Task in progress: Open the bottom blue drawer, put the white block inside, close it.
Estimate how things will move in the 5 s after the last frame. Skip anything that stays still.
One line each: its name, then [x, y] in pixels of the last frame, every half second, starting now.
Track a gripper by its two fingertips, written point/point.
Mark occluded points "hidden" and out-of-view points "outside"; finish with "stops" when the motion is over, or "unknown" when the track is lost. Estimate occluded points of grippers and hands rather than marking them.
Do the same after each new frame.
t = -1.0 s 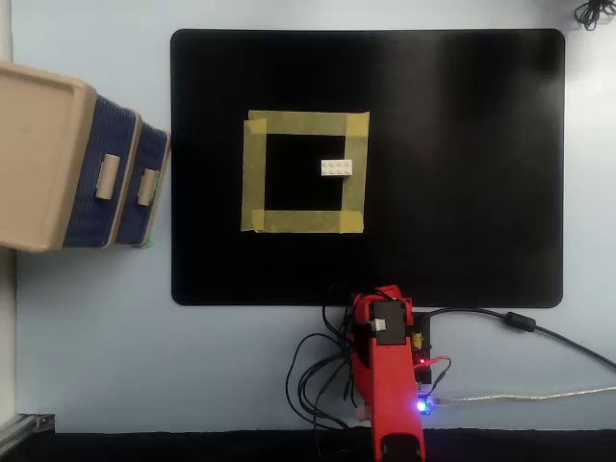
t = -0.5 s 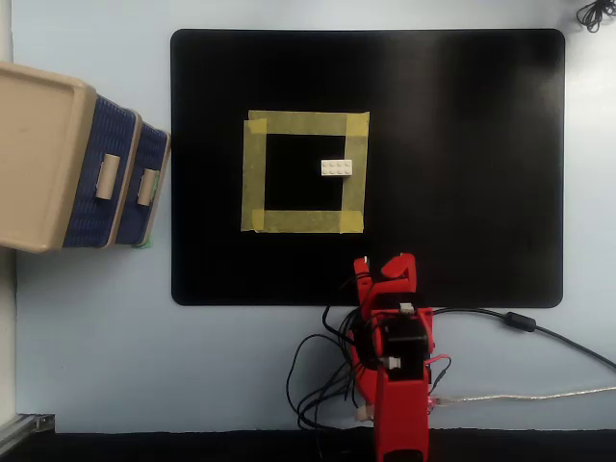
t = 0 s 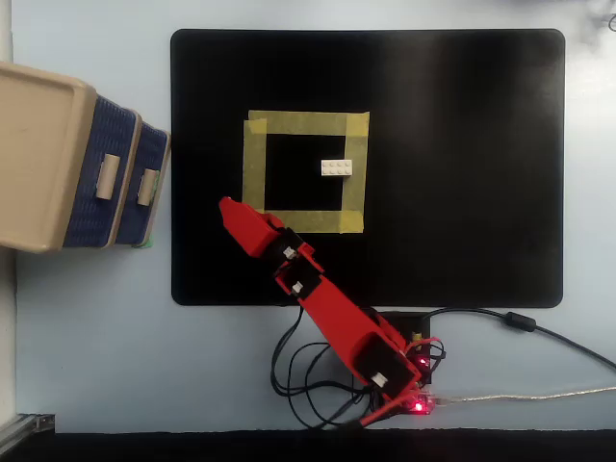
blue drawer with beige handle: [94, 170] [94, 170] [94, 170] [162, 191] [179, 196] stops
white toy block: [336, 167] [336, 167] [336, 167] [336, 167] [336, 167] [336, 167] [336, 167] [336, 167] [336, 160] [336, 151] [191, 185]
red robot gripper: [228, 204]/[223, 199] [171, 186]/[157, 188] [156, 188]/[137, 190] [220, 212]/[207, 212] [265, 227]/[289, 220] [304, 218]/[333, 192] [327, 187]/[338, 156] [334, 177]/[338, 158] [335, 169]/[339, 151] [334, 161]/[340, 141] [180, 195]/[204, 186]

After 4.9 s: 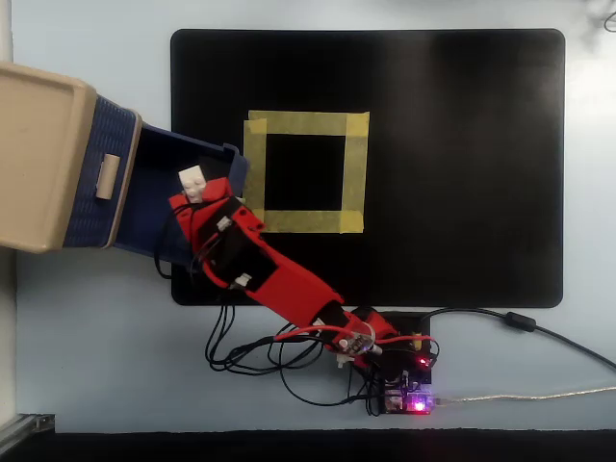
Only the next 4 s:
blue drawer with beige handle: [179, 196] [179, 196] [179, 196] [162, 191] [94, 170] stops
white toy block: [193, 184] [179, 190] [181, 194] [181, 194] hidden hidden hidden hidden hidden
red robot gripper: [183, 194]/[207, 185] [167, 195]/[193, 192] [211, 197]/[244, 198] [209, 198]/[218, 194] [163, 170]/[172, 169] [279, 183]/[288, 181] [360, 283]/[367, 281] [365, 305]/[372, 303] [366, 307]/[372, 304]

